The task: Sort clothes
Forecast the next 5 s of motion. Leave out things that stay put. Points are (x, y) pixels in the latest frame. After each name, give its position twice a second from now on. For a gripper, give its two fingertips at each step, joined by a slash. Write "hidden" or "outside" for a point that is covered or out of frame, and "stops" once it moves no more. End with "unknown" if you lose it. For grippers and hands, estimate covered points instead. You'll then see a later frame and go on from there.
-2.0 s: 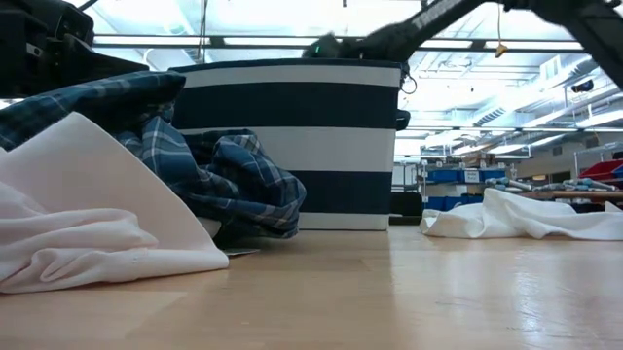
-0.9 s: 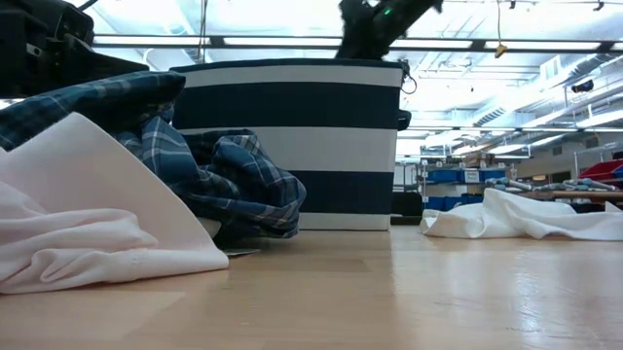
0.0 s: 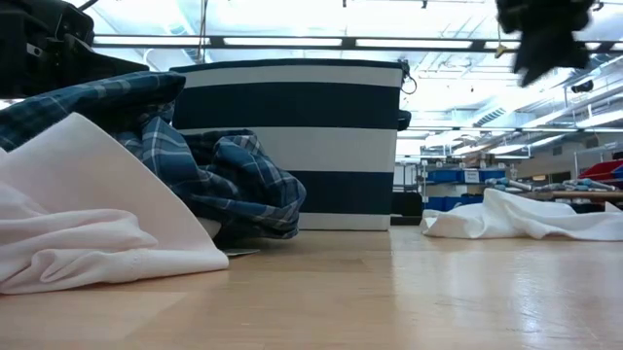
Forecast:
green cloth: hidden hidden hidden hidden hidden hidden hidden hidden (447, 24) (354, 18) hidden
robot's right gripper: (520, 75)/(528, 88) (558, 114)/(565, 121) (561, 137)/(571, 143) (584, 146)/(601, 152) outside outside outside outside (484, 28)/(484, 28) outside (311, 69)/(312, 70)

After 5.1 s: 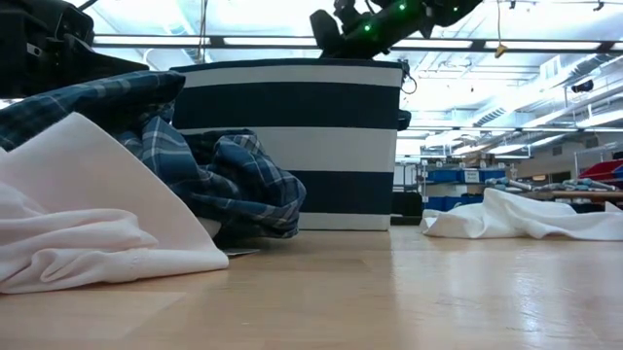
blue plaid garment: (154, 162) (154, 162) (154, 162) (154, 162) (154, 162) (154, 162) (154, 162) (154, 163) (153, 170) (154, 179) (165, 138)
robot's left gripper: (157, 75)/(145, 69) (157, 70)/(146, 63) (162, 56)/(155, 44) (180, 26)/(173, 12) (181, 21)/(177, 4) (196, 11)/outside (191, 36)/(192, 14) (193, 49)/(195, 20) (160, 151)/(162, 142) (163, 220)/(164, 222) (208, 76)/(209, 75)
robot's right gripper: (309, 73)/(312, 75) (316, 33)/(325, 43) (384, 9)/(392, 22) (442, 48)/(447, 60) (469, 105)/(477, 113) (468, 99)/(476, 107) (468, 99)/(476, 107) (468, 99)/(476, 107) (468, 99)/(476, 107) (465, 92)/(472, 100) (463, 89)/(470, 97)

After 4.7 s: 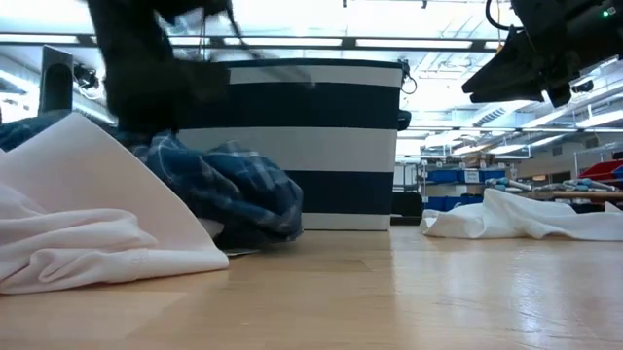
blue plaid garment: (156, 180) (171, 111) (217, 48) (254, 5) (268, 21) (277, 76) (282, 112) hidden hidden hidden hidden
robot's left gripper: (173, 185)/(173, 186) (225, 18)/(225, 18) outside outside outside (276, 14)/(276, 14) (291, 111)/(291, 111) (289, 178)/(289, 178) (282, 181)/(287, 180) (289, 126)/(295, 123) (252, 45)/(257, 39)

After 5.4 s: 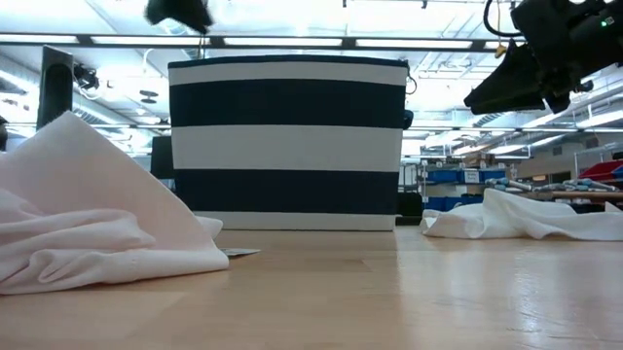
black garment: hidden hidden hidden hidden hidden hidden hidden hidden (147, 142) (201, 100) (224, 33)
coral red cloth: hidden hidden hidden hidden hidden hidden hidden hidden (152, 193) (154, 205) (155, 207)
robot's left gripper: (207, 33)/(211, 24) (135, 78)/(141, 70) (102, 148)/(109, 143) (86, 182)/(95, 179) (89, 187)/(94, 186) (91, 199)/(95, 199) (103, 236)/(108, 236) (125, 193)/(125, 193) (167, 100)/(167, 100) (211, 5)/(211, 5) outside

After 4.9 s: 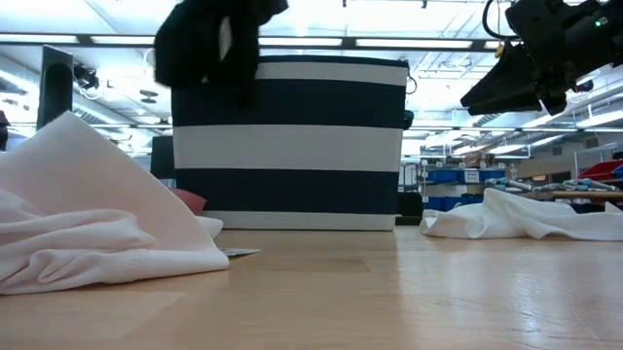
black garment: (214, 28) (264, 52) hidden hidden hidden hidden hidden hidden hidden hidden hidden
coral red cloth: (155, 207) (155, 207) (155, 207) (155, 207) (155, 207) (155, 207) (155, 207) (155, 207) (155, 207) (156, 198) (162, 155)
robot's left gripper: outside outside (276, 90)/(276, 90) (276, 163)/(276, 163) (273, 155)/(281, 150) (274, 88)/(281, 82) (217, 24)/(222, 15) (155, 46)/(160, 38) (125, 139)/(130, 135) (94, 209)/(97, 207) (101, 191)/(102, 191)

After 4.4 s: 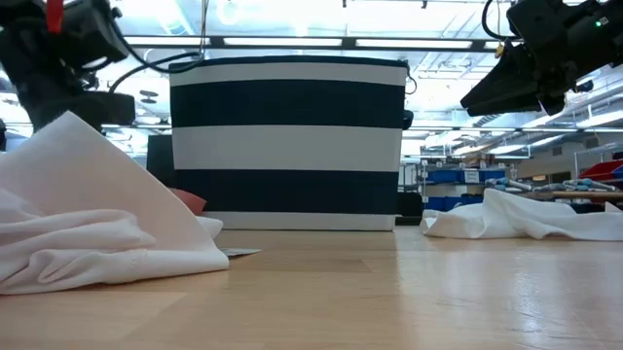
coral red cloth: (155, 207) (161, 164) (166, 120) (215, 35) (262, 45) (306, 81) hidden hidden hidden hidden hidden
robot's left gripper: (102, 197)/(104, 194) (88, 210)/(88, 210) (158, 62)/(158, 62) outside outside (313, 50)/(313, 50) (336, 158)/(336, 158) (344, 186)/(345, 186) (336, 143)/(339, 141) (311, 58)/(313, 54) outside

